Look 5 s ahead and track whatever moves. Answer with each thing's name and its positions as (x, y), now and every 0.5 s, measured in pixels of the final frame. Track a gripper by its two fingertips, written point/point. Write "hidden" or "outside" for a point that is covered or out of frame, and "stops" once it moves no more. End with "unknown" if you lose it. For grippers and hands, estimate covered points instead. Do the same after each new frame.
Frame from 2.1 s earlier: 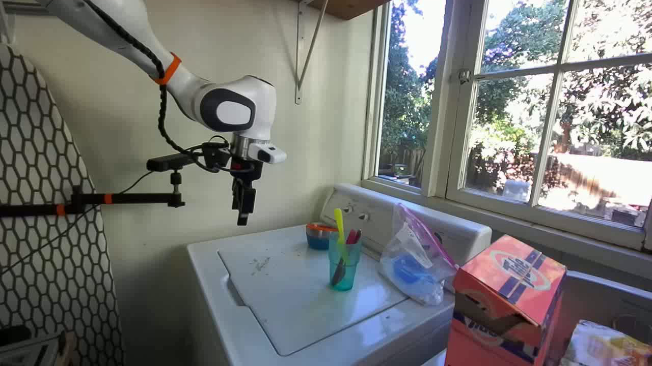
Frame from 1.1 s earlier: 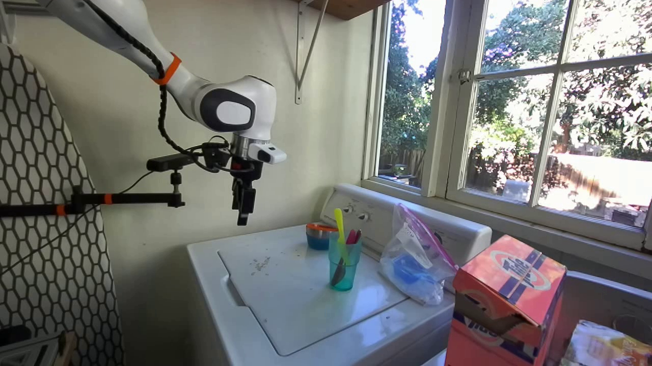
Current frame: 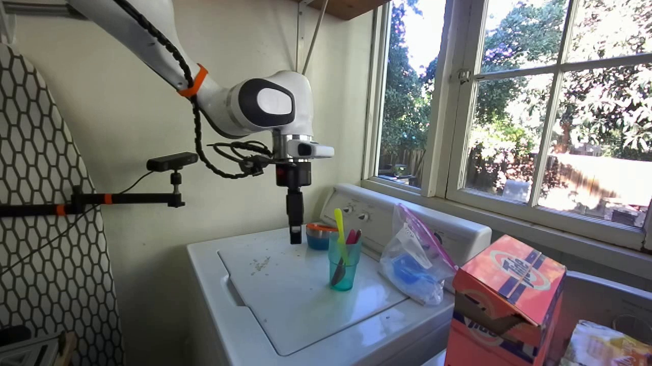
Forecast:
gripper: (296, 243)/(294, 234) (337, 239)/(321, 234) (341, 238)/(324, 234) (410, 237)/(386, 248) (461, 232)/(433, 247) (482, 218)/(451, 238) (491, 222)/(456, 245) (502, 242)/(462, 269) (510, 243)/(470, 274) (527, 225)/(487, 260) (560, 216)/(519, 259)

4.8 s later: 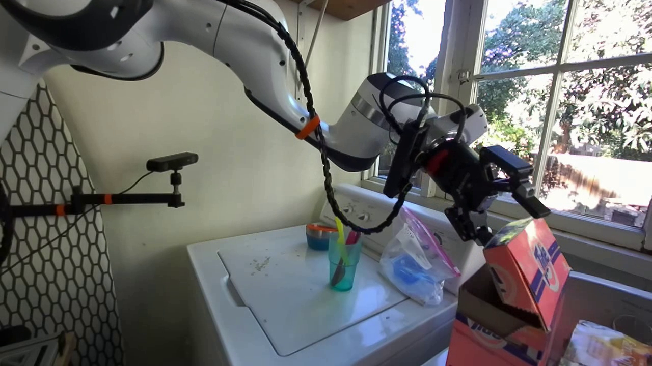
orange Tide detergent box: (509, 304) (508, 307) (515, 309) (522, 312) (528, 315) (535, 318) stops
gripper: (546, 215)/(507, 254) (568, 226)/(529, 269) (600, 239)/(559, 256) (645, 240)/(588, 237) (622, 229)/(564, 220) (520, 189)/(476, 189) (465, 203)/(425, 203) (466, 203)/(426, 203) (469, 182)/(430, 195) (452, 182)/(419, 199) (442, 179)/(412, 198)

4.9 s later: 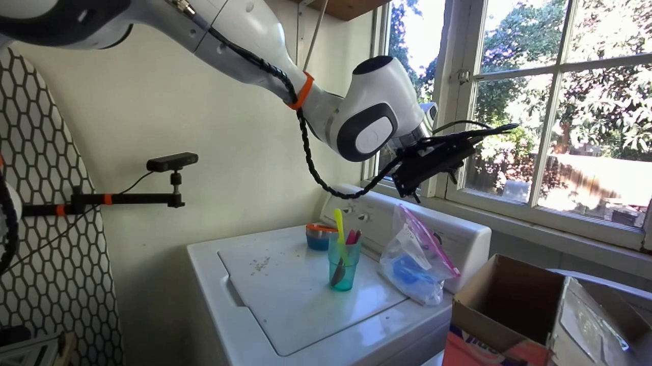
clear zip bag with powder and blue scoop: (417, 259) (417, 259) (417, 259) (417, 259) (417, 259) (416, 260) (415, 263) (414, 266) (416, 263) (428, 232) (440, 197)
gripper: (452, 183)/(419, 201) (421, 179)/(396, 197) (419, 205)/(394, 221) (423, 217)/(396, 231) (425, 219)/(398, 233) (432, 223)/(405, 237) (432, 233)/(407, 246) (424, 245)/(411, 252) (419, 244)/(419, 244) (431, 213)/(431, 214) (439, 171)/(439, 171)

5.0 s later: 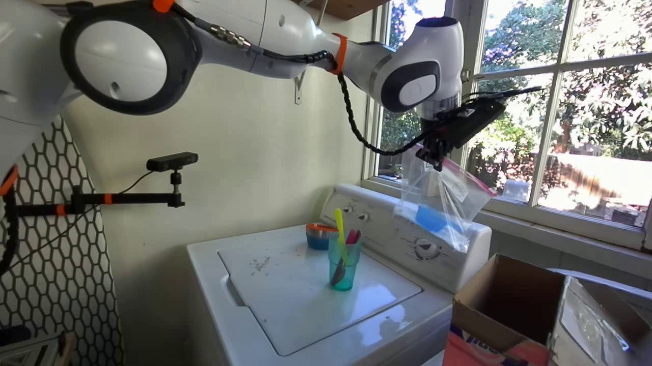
clear zip bag with powder and blue scoop: (440, 197) (448, 196) (456, 195) (433, 184) (411, 173) (390, 168) (399, 172) (458, 164) (473, 160) (502, 196) (507, 230)
gripper: (439, 171)/(439, 171) (442, 151)/(442, 151) (455, 159)/(454, 160) (445, 105)/(444, 105) (426, 95)/(425, 95) (405, 124)/(404, 124) (430, 128)/(428, 129) (500, 87)/(498, 88) (512, 97)/(510, 98) (531, 124)/(530, 125) (529, 154)/(527, 155)

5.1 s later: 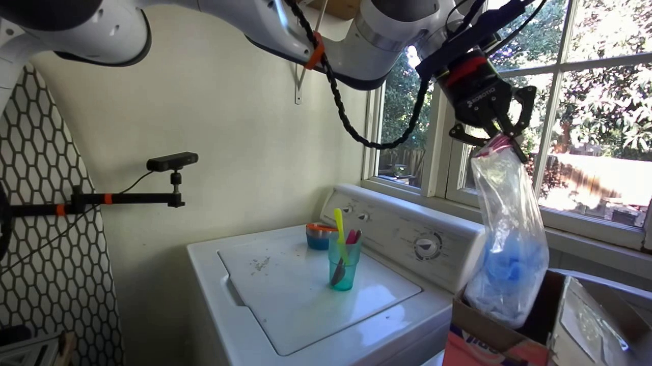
orange Tide detergent box: (536, 318) (529, 319) (523, 320) (515, 320) (503, 321) (496, 323) (495, 325) (512, 326) stops
clear zip bag with powder and blue scoop: (507, 239) (490, 251) (472, 263) (456, 276) (448, 294) (438, 299) (440, 295) (473, 281) (484, 282) (477, 296) (471, 309)
gripper: (526, 162)/(525, 163) (522, 180)/(520, 180) (499, 201)/(498, 202) (464, 242)/(463, 242) (452, 264)/(450, 264) (432, 274)/(430, 274) (450, 268)/(449, 267) (516, 242)/(514, 242) (504, 252)/(503, 252) (480, 284)/(479, 284) (511, 291)/(474, 287)

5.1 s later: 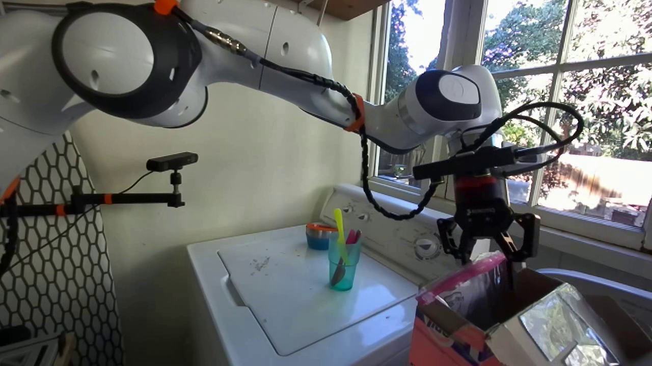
gripper: (515, 290)/(473, 286) (534, 271)/(463, 267) (522, 261)/(452, 258) (507, 262)/(439, 258) outside/(553, 312) outside/(556, 334) outside/(520, 346) outside/(530, 359) outside/(530, 342) outside/(538, 353) outside

